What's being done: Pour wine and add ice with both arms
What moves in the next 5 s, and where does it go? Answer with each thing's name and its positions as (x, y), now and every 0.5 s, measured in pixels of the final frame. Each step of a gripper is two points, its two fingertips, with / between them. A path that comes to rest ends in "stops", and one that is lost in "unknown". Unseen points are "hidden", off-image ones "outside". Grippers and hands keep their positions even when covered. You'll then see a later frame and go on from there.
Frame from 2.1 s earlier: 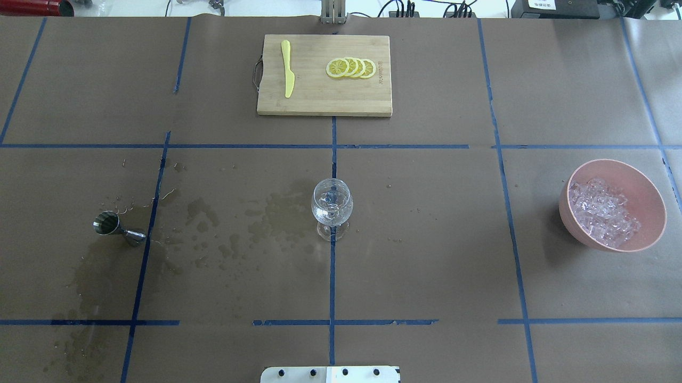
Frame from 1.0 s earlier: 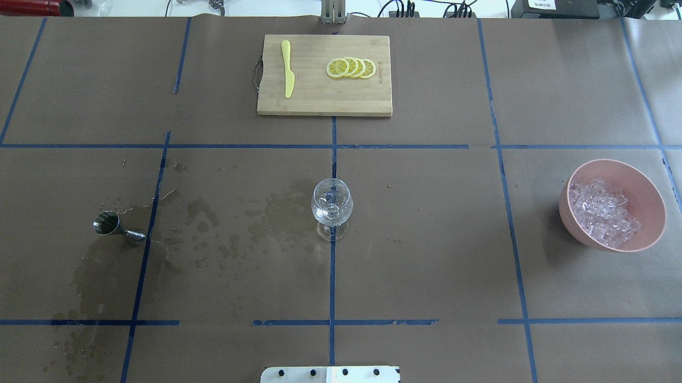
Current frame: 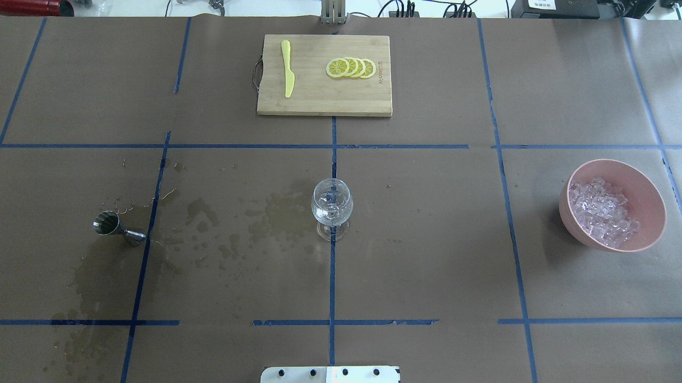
robot's left gripper: outside outside (15, 122)/(51, 140) (67, 167)/(107, 182) (82, 200)/(123, 212) (93, 215)/(133, 227) (107, 224)/(145, 234) (107, 224)/(143, 233) (114, 223)/(137, 228) (117, 224)/(135, 228) (120, 224)/(132, 227)

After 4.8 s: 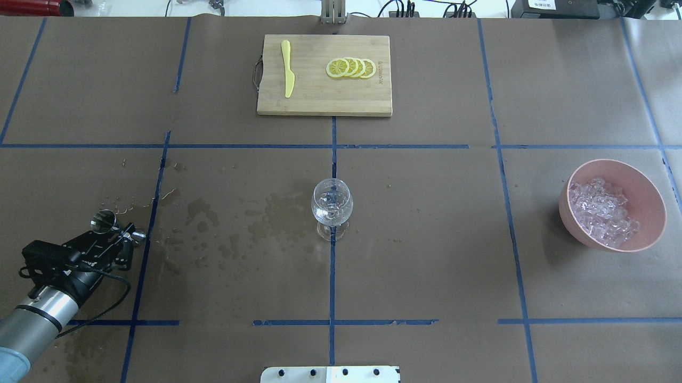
steel jigger: (117, 228) (117, 224) (116, 221) (124, 220) (163, 214) (215, 188) (262, 171) (292, 173) (306, 187) (310, 193) (311, 196)
robot's left gripper: (118, 224)/(134, 228) (122, 223)/(131, 225) (123, 218)/(131, 220) (133, 214)/(142, 220) (174, 210)/(180, 219) (223, 189)/(227, 199) (266, 174)/(271, 184) (289, 178)/(294, 188) (300, 201)/(305, 211) (298, 207)/(303, 217) (298, 209)/(302, 219)

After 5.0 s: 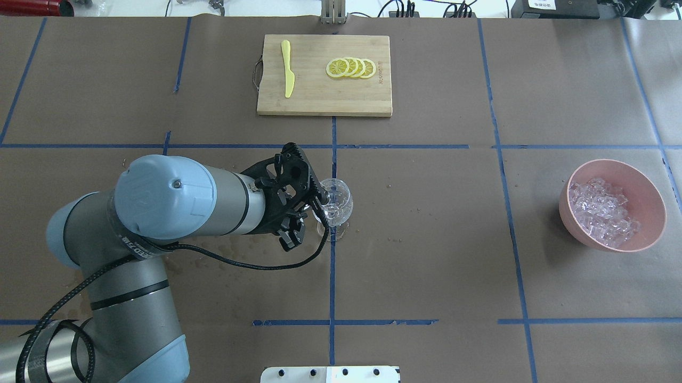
robot's left gripper: (298, 209)/(303, 219) (296, 211)/(301, 221) (296, 210)/(301, 220) (295, 210)/(299, 220) (292, 210)/(297, 220) (290, 210)/(295, 220) (293, 209)/(297, 220) (287, 209)/(292, 220) (284, 203)/(288, 214) (283, 202)/(287, 214) (284, 208)/(288, 220)

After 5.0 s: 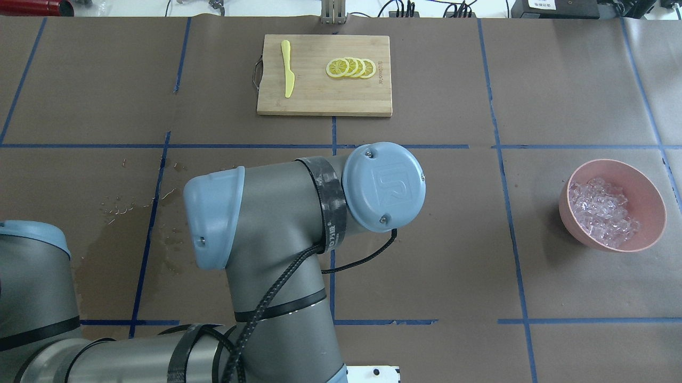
steel jigger: hidden hidden hidden hidden hidden hidden hidden (84, 149) (93, 167) (104, 190) (115, 212)
robot's left gripper: (284, 208)/(288, 220) (290, 212)/(293, 223) (289, 206)/(293, 218) (264, 173)/(268, 185) (219, 129)/(223, 142) (194, 129)/(200, 141) (149, 142)/(157, 152) (101, 146)/(110, 153) (100, 172)/(109, 178) (110, 202)/(119, 206) (120, 215)/(129, 217)

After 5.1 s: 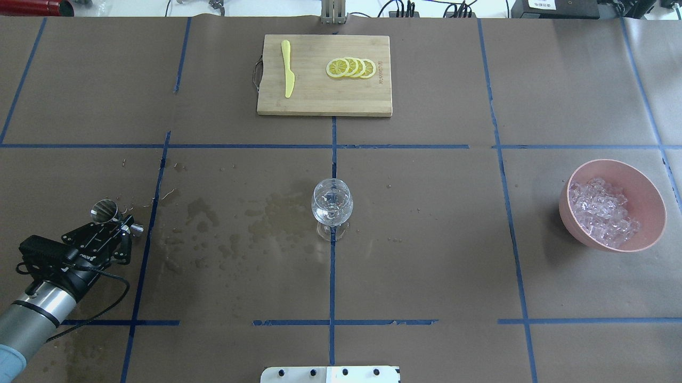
robot's left gripper: (122, 216)/(131, 219) (124, 220)/(133, 223) (125, 222)/(134, 225) (125, 222)/(136, 226) (113, 219)/(141, 227) (92, 208)/(131, 217) (88, 198)/(129, 209) (87, 180)/(130, 198) (70, 131)/(114, 160) (29, 92)/(68, 129) outside

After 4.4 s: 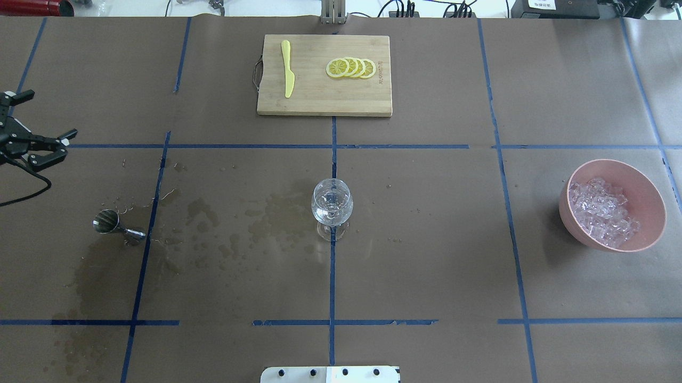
robot's left gripper: (37, 97)/(77, 133) outside/(1, 106) outside outside outside outside outside stops
robot's right gripper: outside outside outside outside outside outside (614, 194)/(655, 191) (601, 212)/(640, 207) (600, 220)/(626, 215) (596, 222)/(620, 218) (596, 221)/(616, 217)

